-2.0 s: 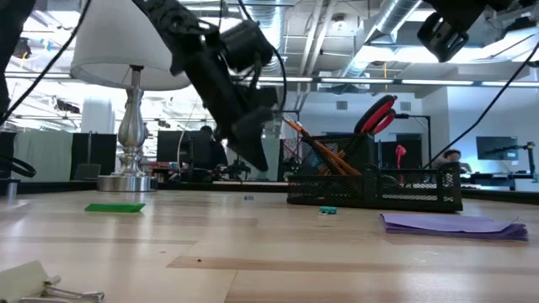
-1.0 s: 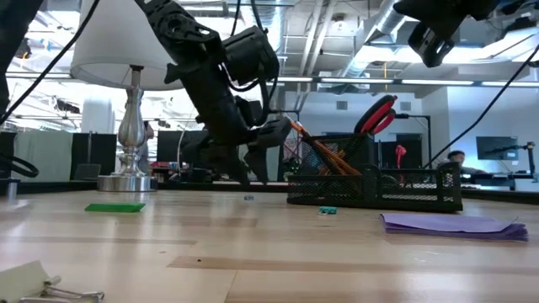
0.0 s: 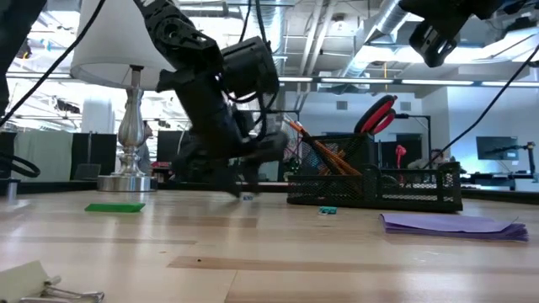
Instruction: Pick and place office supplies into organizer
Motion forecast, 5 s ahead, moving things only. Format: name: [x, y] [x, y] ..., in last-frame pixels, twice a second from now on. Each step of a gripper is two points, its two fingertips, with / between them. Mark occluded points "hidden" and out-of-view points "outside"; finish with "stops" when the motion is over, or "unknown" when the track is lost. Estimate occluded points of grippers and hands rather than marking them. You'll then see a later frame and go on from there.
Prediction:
robot's left gripper: [242, 193]/[259, 191] [237, 200]/[253, 200] [235, 199]/[251, 199] [237, 200]/[249, 200] [249, 201]/[252, 201] [290, 149]/[292, 149] [323, 162]/[326, 162] [329, 175]/[336, 175] [332, 153]/[344, 153] [269, 43]/[278, 46] [173, 32]/[182, 32]
robot's right gripper: outside/[403, 5] outside/[409, 3] outside/[410, 2] outside/[410, 2] outside/[410, 2] outside/[410, 5] outside/[412, 10] outside/[412, 12] outside/[412, 11] outside outside/[500, 1]

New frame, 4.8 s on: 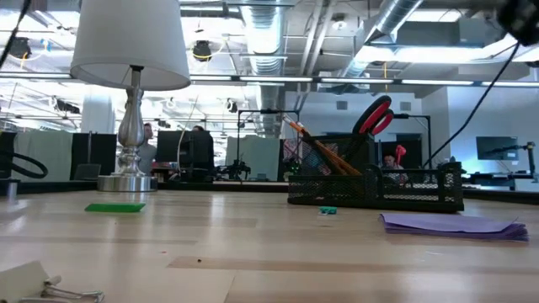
robot's left gripper: outside [155, 84]/[164, 82] [145, 97]/[153, 96] [143, 102]/[151, 101] stops

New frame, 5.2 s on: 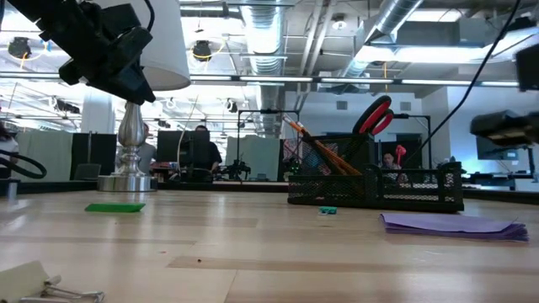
black mesh desk organizer: [371, 178] [371, 178] [357, 179] [343, 179] [330, 179] stops
robot's left gripper: [144, 102]/[152, 101] [144, 102]/[152, 100] [143, 103]/[151, 102] [142, 106]/[150, 105] [141, 107]/[148, 106] [140, 108]/[148, 106] [139, 115]/[147, 112] [145, 147]/[150, 137] [160, 136]/[164, 125] [158, 138]/[163, 128] [154, 143]/[158, 134]
robot's right gripper: outside [437, 158]/[427, 156] [321, 129]/[321, 129] [310, 153]/[311, 150] [297, 167]/[300, 160] [297, 151]/[300, 140] [320, 116]/[316, 113] [421, 95]/[405, 104] outside outside outside

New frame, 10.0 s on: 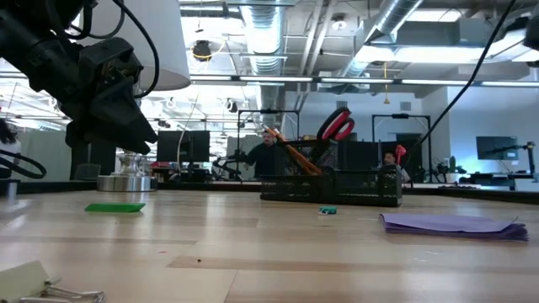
robot's left gripper: [150, 148]/[155, 138] [150, 148]/[155, 139] [150, 148]/[155, 139] [147, 151]/[152, 142] [147, 151]/[152, 143] [147, 151]/[152, 143] [146, 153]/[151, 145] [137, 160]/[141, 154] stops
robot's right gripper: outside outside outside outside outside [511, 196]/[498, 195] [325, 147]/[323, 146] [293, 151]/[291, 150] [303, 176]/[301, 173] [306, 185]/[298, 177] [317, 141]/[308, 132]

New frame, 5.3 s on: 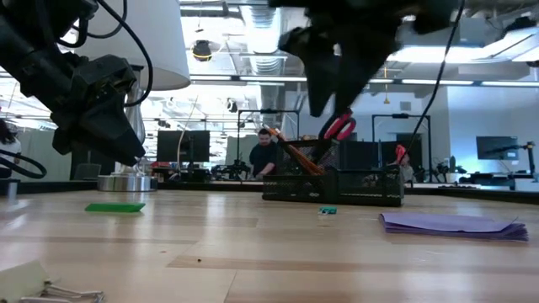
teal binder clip: [328, 210] [328, 210] [328, 210] [328, 210] [328, 210] [328, 210] [313, 187] [294, 157] hidden hidden hidden
robot's left gripper: [136, 161]/[142, 153] [136, 161]/[141, 154] [136, 161]/[141, 154] [136, 161]/[142, 154] [136, 161]/[142, 154] [136, 161]/[141, 154] [136, 161]/[141, 154] [136, 161]/[141, 154] [136, 161]/[141, 154] [136, 161]/[142, 154] [154, 72]/[148, 52]
robot's right gripper: [336, 117]/[316, 117] [355, 191]/[324, 179] [346, 207]/[323, 200] [341, 215]/[309, 205] [345, 217]/[317, 212] [342, 218]/[329, 216] [325, 183]/[317, 181] [297, 158]/[292, 156] [285, 171]/[276, 167] [300, 163]/[291, 155] [333, 109]/[326, 106]

